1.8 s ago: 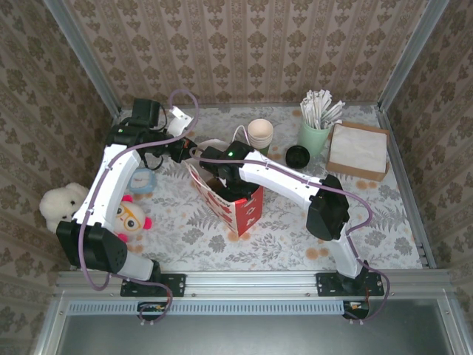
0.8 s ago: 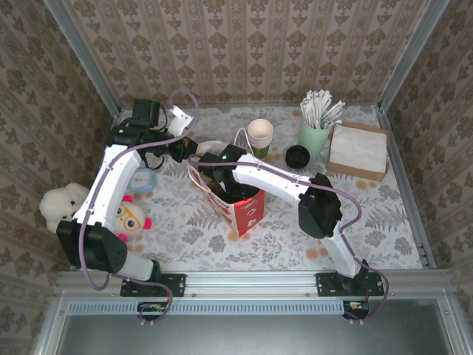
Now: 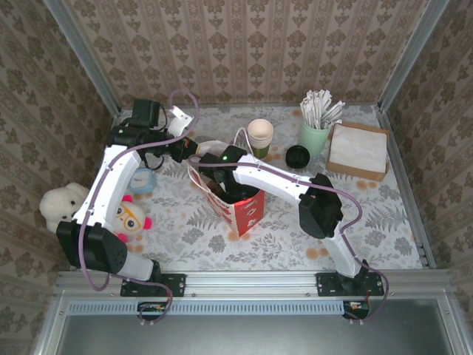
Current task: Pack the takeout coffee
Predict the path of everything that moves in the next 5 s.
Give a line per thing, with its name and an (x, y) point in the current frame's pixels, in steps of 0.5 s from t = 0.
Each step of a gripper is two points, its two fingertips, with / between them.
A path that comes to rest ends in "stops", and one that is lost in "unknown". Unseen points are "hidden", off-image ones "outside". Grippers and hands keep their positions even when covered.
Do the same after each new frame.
robot's right gripper: (234, 214)/(252, 200) (234, 214)/(252, 201) (234, 214)/(252, 201) (234, 214)/(252, 202) (234, 214)/(252, 202) (234, 214)/(252, 202) (234, 214)/(252, 201) (230, 211)/(248, 199) (228, 208)/(247, 197) stops

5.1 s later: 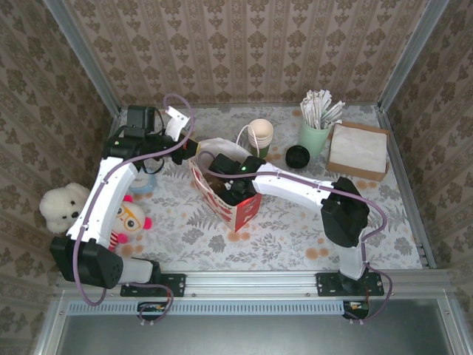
robot's right gripper: (226, 207)/(246, 195) (223, 205)/(247, 191) (223, 204)/(246, 191) (223, 202)/(246, 189) (223, 201)/(247, 187) (220, 197)/(244, 183) (216, 186)/(241, 171) (205, 174)/(229, 157) (205, 173)/(229, 154) (258, 150)/(284, 150) (253, 175)/(262, 175)

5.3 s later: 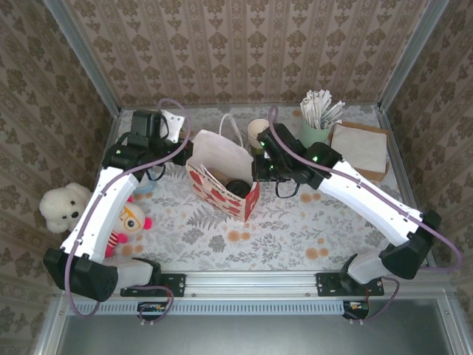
red and white paper bag: (223, 176) (227, 173) (231, 170) stops
white paper-wrapped straw: (327, 121) hidden hidden (327, 121) (327, 121) (326, 121) (324, 121) (316, 111) (278, 128) hidden hidden
robot's left gripper: (192, 147)/(192, 147) (196, 151)/(196, 151) (197, 152)/(203, 150) (160, 150)/(184, 140) (155, 150)/(179, 140) (154, 149)/(179, 140) (155, 150)/(180, 140) (161, 146)/(185, 137) (174, 139)/(198, 134) (173, 140)/(197, 133) (173, 147)/(197, 140)
robot's right gripper: (256, 170)/(257, 170) (260, 154)/(263, 153) (259, 138)/(270, 138) (317, 118)/(337, 121) (328, 120)/(337, 120) (323, 119)/(330, 119) (327, 120)/(329, 120) (347, 101)/(347, 101) (311, 120)/(311, 120) (251, 145)/(251, 145) (224, 149)/(227, 147)

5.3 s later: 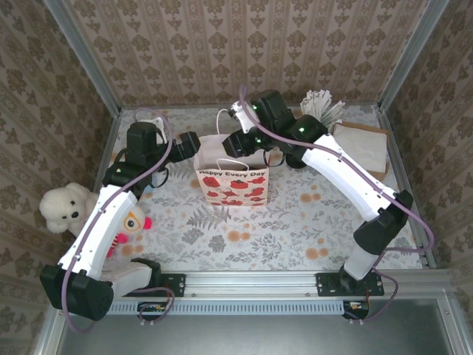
white paper napkin: (358, 148) (358, 148) (358, 148) (358, 148) (358, 149) (358, 149) (358, 146) (358, 138) (351, 120) (316, 91) (283, 109)
robot's left gripper: (170, 146)/(194, 139) (163, 143)/(189, 136) (172, 146)/(199, 144) (163, 148)/(191, 143) (163, 148)/(191, 143) (163, 149)/(191, 144) (165, 148)/(192, 143) (167, 140)/(194, 139) (215, 113)/(237, 135) (256, 93)/(272, 122) (260, 81)/(268, 92)
robot's right gripper: (225, 146)/(234, 140) (310, 128)/(337, 131) (349, 145)/(370, 156) (339, 148)/(357, 154) (347, 154)/(353, 155) (348, 152)/(353, 153) (352, 150)/(353, 150) (360, 130)/(360, 131) (368, 105)/(368, 105) (335, 85)/(335, 85) (298, 101)/(299, 101)

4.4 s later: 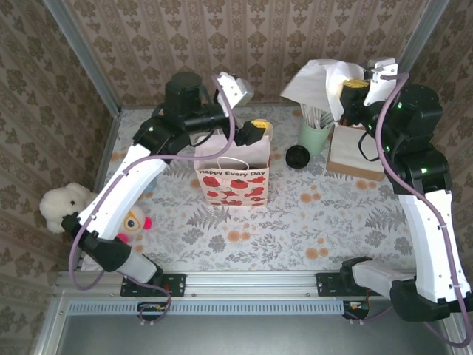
white paper napkin: (324, 87) (285, 108) (279, 112) (278, 119) (269, 125) (260, 131) (256, 133) (264, 128) (264, 113) (259, 116) (262, 123)
robot's left gripper: (251, 95)/(268, 124) (257, 75)/(272, 98) (250, 88)/(259, 101) (255, 95)/(255, 95) (252, 99)/(252, 99) (253, 109)/(253, 109) (252, 109)/(252, 111) (198, 83)/(225, 111) (234, 108)/(251, 146) (259, 100)/(270, 140) (261, 101)/(268, 139)
robot's right gripper: (346, 84)/(346, 84) (301, 99)/(302, 98) (297, 104)/(297, 104) (285, 128)/(297, 115) (290, 129)/(316, 98) (271, 127)/(283, 99) (272, 133)/(273, 132) (283, 124)/(283, 124) (274, 115)/(274, 115) (267, 121)/(268, 121) (260, 124)/(260, 124)

